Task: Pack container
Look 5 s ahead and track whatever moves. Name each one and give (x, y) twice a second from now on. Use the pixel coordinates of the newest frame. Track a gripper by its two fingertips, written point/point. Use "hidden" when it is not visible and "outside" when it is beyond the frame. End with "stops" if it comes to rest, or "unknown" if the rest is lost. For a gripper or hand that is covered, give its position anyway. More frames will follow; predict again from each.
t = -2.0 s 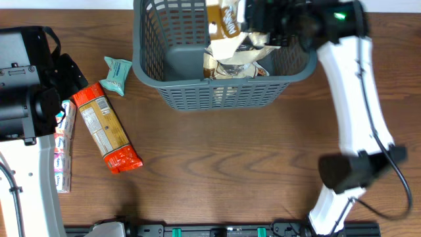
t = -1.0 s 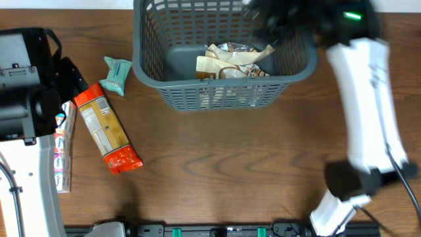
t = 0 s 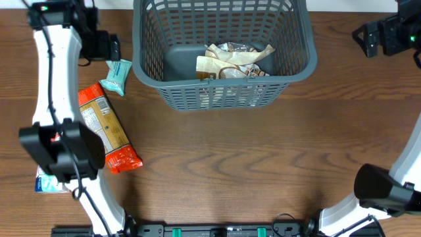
small teal packet: (116, 75) (116, 75) (116, 75) (116, 74) (117, 72) (119, 74) (103, 49) (116, 11) (185, 18) (207, 44) (192, 66)
robot's left gripper: (82, 57)/(117, 58) (104, 80)/(133, 80) (105, 75)/(133, 76) (104, 76)/(132, 78) (107, 80)/(131, 81) (118, 87)/(120, 87) (102, 62)/(104, 62) (100, 12)/(103, 12) (200, 36)/(201, 38) (187, 47)/(187, 48) (169, 42)/(179, 60)
robot's right gripper: (358, 32)/(401, 16) (355, 35)/(395, 21) (348, 43)/(384, 31) (348, 43)/(384, 31) (350, 43)/(382, 31) (352, 42)/(379, 32) (352, 42)/(379, 33) (377, 38)/(407, 34) outside stops

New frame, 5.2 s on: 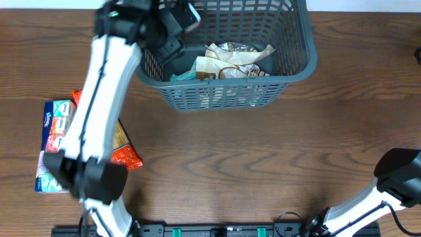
red-ended spaghetti pack: (107, 128) (107, 128) (107, 128) (107, 128) (107, 128) (107, 128) (107, 127) (110, 127) (102, 108) (97, 63) (120, 20)
robot's left gripper: (163, 28)/(177, 48) (46, 42)/(94, 52) (46, 114)/(83, 101) (80, 145)/(113, 130) (94, 134)/(123, 122) (91, 131)/(119, 118) (92, 131)/(119, 118) (103, 124)/(105, 123) (107, 121)/(109, 120) (95, 44)/(98, 44) outside
robot's right gripper: outside (416, 49)/outside (414, 47)/outside stops

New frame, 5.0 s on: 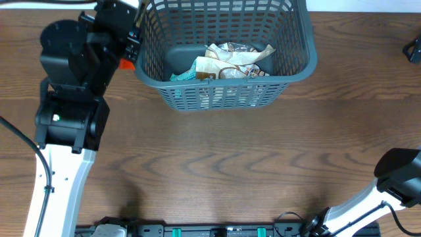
red-ended spaghetti pack: (120, 20) (148, 5) (170, 30) (192, 55) (205, 71) stops
robot's left gripper: outside outside (206, 16)/(208, 18) (199, 68)/(200, 70) (194, 50)/(204, 73) (186, 19)/(200, 46) (27, 54)/(74, 64) outside/(41, 118) (26, 132)/(64, 126) (33, 135)/(68, 133) (29, 135)/(63, 134)

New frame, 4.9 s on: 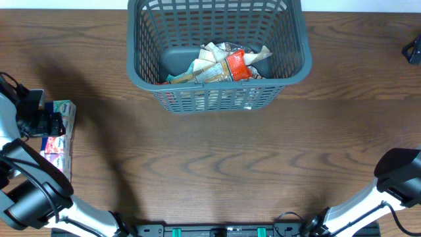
Kleenex tissue multipack: (55, 146) (56, 146) (59, 140) (75, 85) (118, 22) (181, 25) (199, 45) (197, 56) stops
robot's left gripper: (25, 134)/(60, 132) (45, 145)/(75, 143) (57, 144)/(64, 143) (53, 74)/(61, 72) outside (198, 8)/(202, 16) (201, 39)/(204, 47) (199, 37)/(206, 56) (165, 2)/(185, 29) (46, 32)/(98, 43) (65, 84)/(110, 92)
robot's right gripper: (411, 50)/outside (407, 58)/outside (408, 57)/outside (409, 57)/outside (409, 56)/outside (409, 57)/outside (409, 57)/outside (408, 58)/outside (406, 48)/outside (397, 19)/outside (394, 7)/outside

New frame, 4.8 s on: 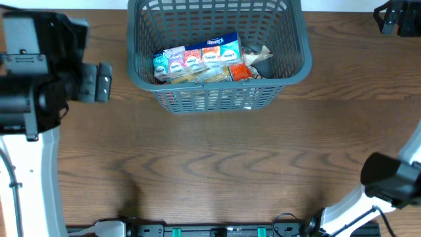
robot's left gripper: (53, 69)/(102, 78) (86, 109)/(126, 116) (89, 136)/(130, 141) stops
robot's right gripper: (383, 10)/outside (395, 34)/outside (355, 80)/(398, 83) (321, 125)/(356, 126) (318, 126)/(352, 127) (316, 127)/(351, 126) (298, 146)/(338, 132) (290, 143)/(326, 132) (288, 136)/(325, 127) (292, 134)/(329, 129) (292, 134)/(329, 129)

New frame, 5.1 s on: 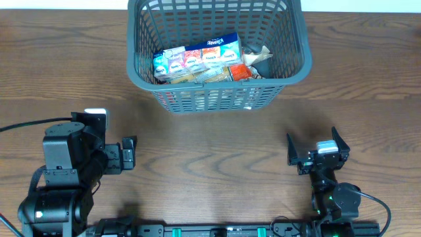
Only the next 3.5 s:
robot's left gripper: (89, 138)/(130, 139) (89, 129)/(131, 132) (104, 124)/(141, 125) (107, 131)/(144, 135) stops

